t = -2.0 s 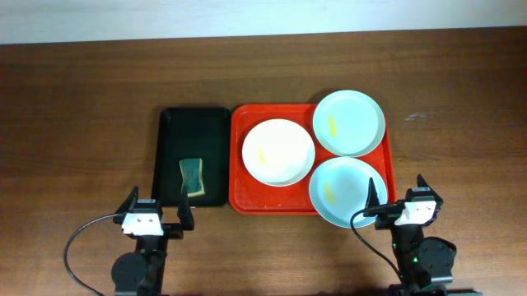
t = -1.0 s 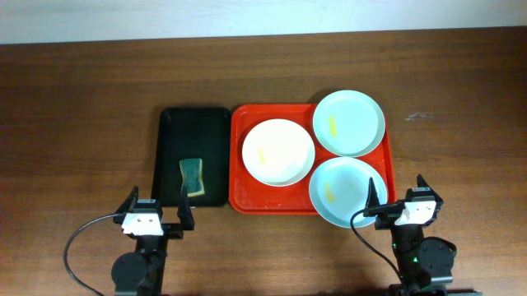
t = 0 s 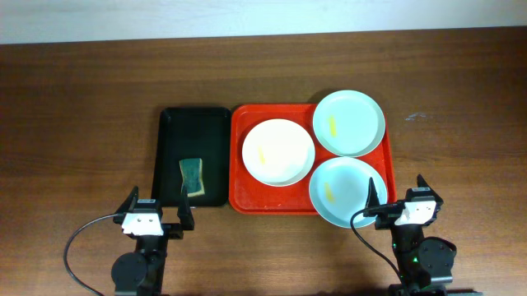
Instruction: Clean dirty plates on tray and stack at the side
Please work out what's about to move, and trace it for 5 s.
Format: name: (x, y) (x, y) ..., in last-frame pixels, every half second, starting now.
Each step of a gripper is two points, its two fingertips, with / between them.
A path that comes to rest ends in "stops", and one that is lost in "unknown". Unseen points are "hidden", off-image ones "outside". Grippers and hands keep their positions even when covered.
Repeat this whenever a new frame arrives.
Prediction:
robot's left gripper: (138, 187)/(182, 187) (138, 187)/(182, 187) (138, 187)/(182, 187) (138, 187)/(182, 187) (138, 187)/(182, 187) (138, 187)/(182, 187) (138, 187)/(182, 187) (137, 186)/(182, 186) (108, 177)/(163, 178) (113, 155)/(169, 159) (159, 158)/(181, 157)
robot's right gripper: (372, 179)/(416, 176) (372, 179)/(416, 176) (371, 179)/(415, 176) (368, 179)/(410, 176) (368, 179)/(410, 176) (368, 179)/(409, 176) (368, 179)/(409, 176) (367, 179)/(409, 176) (372, 175)/(413, 170) (367, 145)/(410, 143) (353, 147)/(378, 150)

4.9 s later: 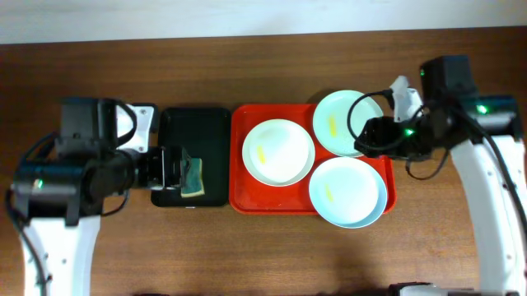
green and yellow sponge: (192, 178) (192, 178) (192, 178) (192, 178) (192, 178) (192, 178) (192, 178) (192, 178) (193, 178) (192, 165) (191, 154)
robot's left gripper: (145, 159)/(188, 160) (164, 158)/(188, 152) (165, 156)/(188, 151) (168, 153)/(183, 149) (168, 153)/(182, 150) (176, 172)/(187, 170) (184, 174)/(193, 173) (186, 178)/(196, 176) (186, 181)/(198, 179) (193, 168)/(193, 168) (191, 148)/(191, 148)
robot's right gripper: (356, 145)/(381, 148) (333, 156)/(352, 157) (315, 155)/(327, 152) (312, 151)/(320, 150) (313, 153)/(313, 153) (311, 157)/(311, 157) (311, 157)/(311, 157) (310, 157)/(312, 157) (306, 157)/(316, 157) (305, 155)/(316, 155) (302, 156)/(312, 156)

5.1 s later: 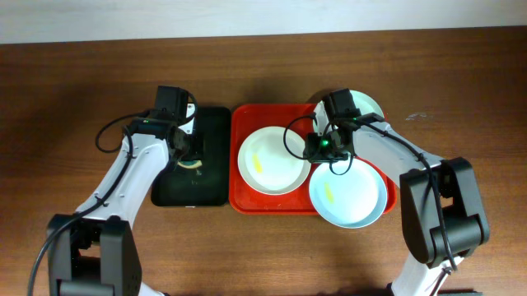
green and yellow sponge: (190, 152) (199, 154) (200, 152) (207, 140) (226, 141) (246, 148) (250, 151) (256, 134) (253, 143) (253, 150) (256, 144)
robot's left gripper: (191, 149)/(191, 149) (201, 151)/(201, 151) (202, 149)/(202, 149) (206, 140)/(206, 140) (233, 135)/(233, 135) (248, 145)/(248, 145) (252, 152)/(252, 152) (264, 139)/(264, 139) (254, 143)/(254, 143) (263, 153)/(263, 153) (257, 141)/(257, 141)

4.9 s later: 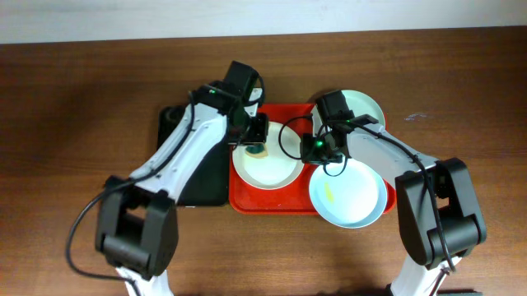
green and yellow sponge: (256, 141) (254, 154) (260, 159) (260, 155) (261, 158) (259, 154) (254, 155) (255, 150) (256, 151) (258, 151) (195, 151)
robot's left gripper: (260, 138)/(260, 138) (255, 155)/(255, 155) (272, 159)/(272, 159) (258, 144)/(258, 144) (258, 157)/(258, 157) (262, 143)/(262, 143) (255, 155)/(255, 155) (269, 156)/(269, 156) (253, 152)/(253, 152) (271, 154)/(271, 154) (190, 143)/(190, 143)

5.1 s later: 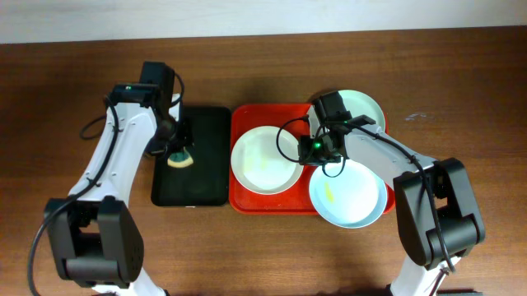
green and yellow sponge: (179, 152) (184, 172) stops
white plate: (267, 160) (267, 160) (267, 160) (267, 161) (264, 158) (232, 133) (210, 113) (200, 100) (191, 87) (188, 83) (210, 104)
robot's left gripper: (182, 148)/(182, 148) (175, 170)/(195, 167) (121, 118)/(163, 103) (99, 121)/(144, 103) stops
robot's right gripper: (301, 157)/(301, 157) (301, 157)/(301, 157) (298, 157)/(304, 157) (300, 161)/(303, 161) (304, 152)/(304, 152) (282, 119)/(282, 119) (240, 99)/(240, 99) (215, 76)/(215, 76) (211, 70)/(211, 70) (211, 68)/(211, 68) (245, 96)/(246, 96)

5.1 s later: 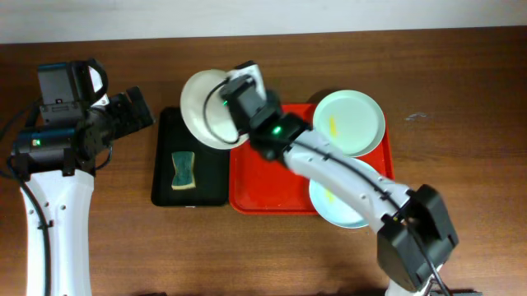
white plate: (216, 109) (329, 73) (457, 111) (435, 128) (426, 133) stops
light blue plate: (348, 192) (348, 192) (348, 192) (348, 192) (348, 192) (348, 192) (348, 192) (348, 192) (348, 192) (338, 188) (301, 172)
robot's right gripper: (252, 97)/(252, 97) (373, 86)/(373, 86) (484, 138)/(484, 138) (460, 161)/(460, 161) (455, 152)/(456, 153) (450, 150)/(455, 156) (425, 143)/(443, 157) (385, 191)/(405, 197) (380, 198)/(393, 202) (376, 201)/(376, 201) (327, 179)/(328, 179)

